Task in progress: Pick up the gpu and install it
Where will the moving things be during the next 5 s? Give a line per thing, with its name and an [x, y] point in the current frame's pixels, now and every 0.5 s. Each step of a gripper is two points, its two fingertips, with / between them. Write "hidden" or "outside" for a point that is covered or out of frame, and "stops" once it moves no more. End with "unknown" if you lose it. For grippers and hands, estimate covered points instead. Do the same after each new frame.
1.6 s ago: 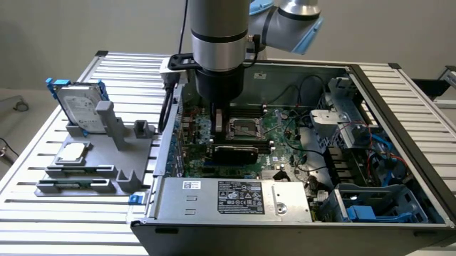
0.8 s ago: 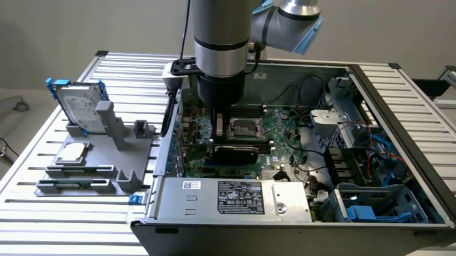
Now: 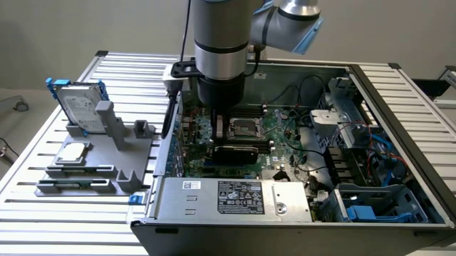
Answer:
gripper: [220, 142]/[220, 142] [220, 143]/[220, 143] [220, 144]/[220, 144] [220, 144]/[220, 145] [219, 142]/[219, 142] [218, 140]/[218, 141] [214, 139]/[214, 140] [209, 139]/[209, 139] [204, 139]/[204, 139] [199, 138]/[199, 138] [196, 136]/[196, 136]

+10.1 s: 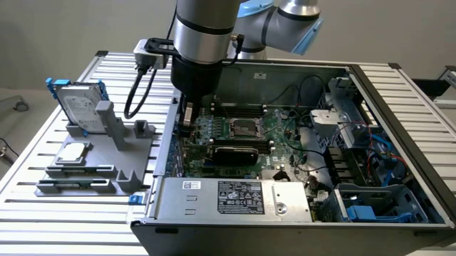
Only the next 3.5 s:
gripper: [185, 135]/[185, 135] [185, 135]/[185, 135] [185, 135]/[185, 135] [189, 131]/[189, 131] [197, 131]/[197, 131] [205, 131]/[205, 131] [213, 131]/[213, 132] [217, 131]/[217, 132]

